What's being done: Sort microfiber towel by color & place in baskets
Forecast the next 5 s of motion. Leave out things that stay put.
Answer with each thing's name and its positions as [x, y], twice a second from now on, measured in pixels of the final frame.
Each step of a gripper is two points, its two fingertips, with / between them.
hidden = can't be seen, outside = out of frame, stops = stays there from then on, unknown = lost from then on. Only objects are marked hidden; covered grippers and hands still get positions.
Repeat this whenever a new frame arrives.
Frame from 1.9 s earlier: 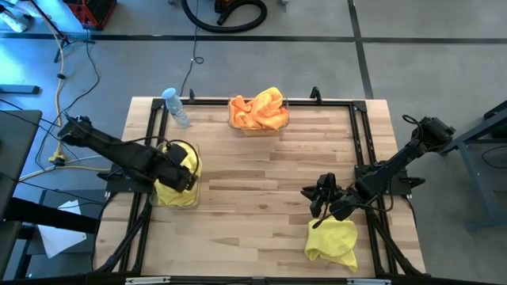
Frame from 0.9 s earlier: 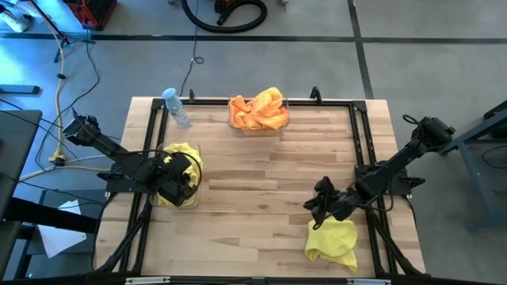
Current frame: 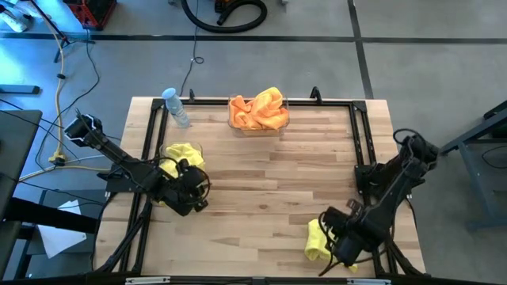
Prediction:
yellow microfiber towel: [332, 242] [331, 241] [326, 237] [299, 209] [280, 188] [282, 192] [280, 187] [245, 169] [208, 156] [189, 164] [187, 168]
robot's left gripper: [209, 178]/[211, 183] [216, 182]/[218, 187] [225, 185]/[226, 191] [243, 187]/[245, 193] [265, 187]/[266, 193] [279, 188]/[281, 193] [276, 192]/[276, 192] [242, 170]/[242, 170] [203, 148]/[203, 148] [180, 158]/[180, 158] [172, 167]/[172, 167]
robot's right gripper: [334, 226]/[335, 225] [327, 242]/[332, 234] [317, 236]/[319, 233] [294, 208]/[294, 207] [280, 189]/[280, 189] [278, 191]/[278, 191] [284, 192]/[285, 190] [297, 191]/[303, 185] [311, 195]/[314, 192] [302, 205]/[302, 205] [301, 201]/[301, 201]

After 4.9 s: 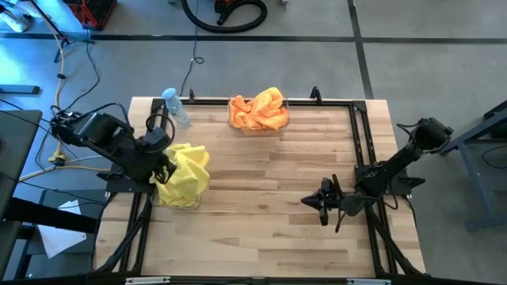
robot's left gripper: [175, 165]/[175, 165] [164, 169]/[164, 169] [168, 170]/[168, 170] [181, 174]/[182, 175] [180, 175]/[185, 179] [171, 169]/[177, 173] [185, 156]/[190, 162] [193, 170]/[195, 178] [194, 181]/[196, 187] [186, 173]/[190, 179] [197, 164]/[199, 171]

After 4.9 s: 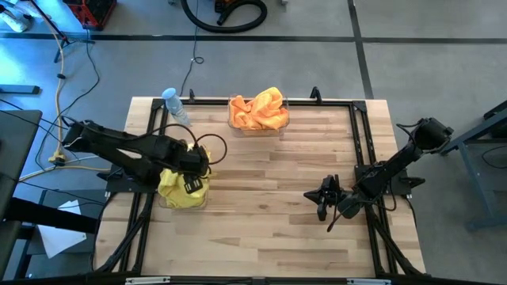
robot's left gripper: [194, 166]/[197, 173] [196, 168]/[198, 175] [195, 170]/[197, 177] [196, 167]/[198, 173] [195, 165]/[196, 166] [206, 170]/[206, 170] [198, 165]/[198, 165] stops
robot's right gripper: [304, 195]/[304, 195] [304, 195]/[304, 195] [304, 194]/[304, 194] [304, 194]/[304, 193] [304, 194]/[304, 193] [304, 193]/[304, 193] [304, 193]/[304, 193] [305, 194]/[305, 194] [304, 187]/[304, 187] [291, 172]/[291, 172] [304, 159]/[304, 159]

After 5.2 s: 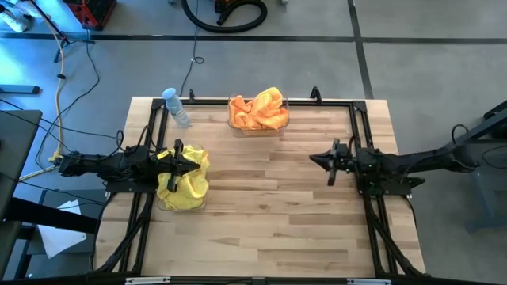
robot's right gripper: [309, 157]/[309, 157] [319, 153]/[319, 153] stops

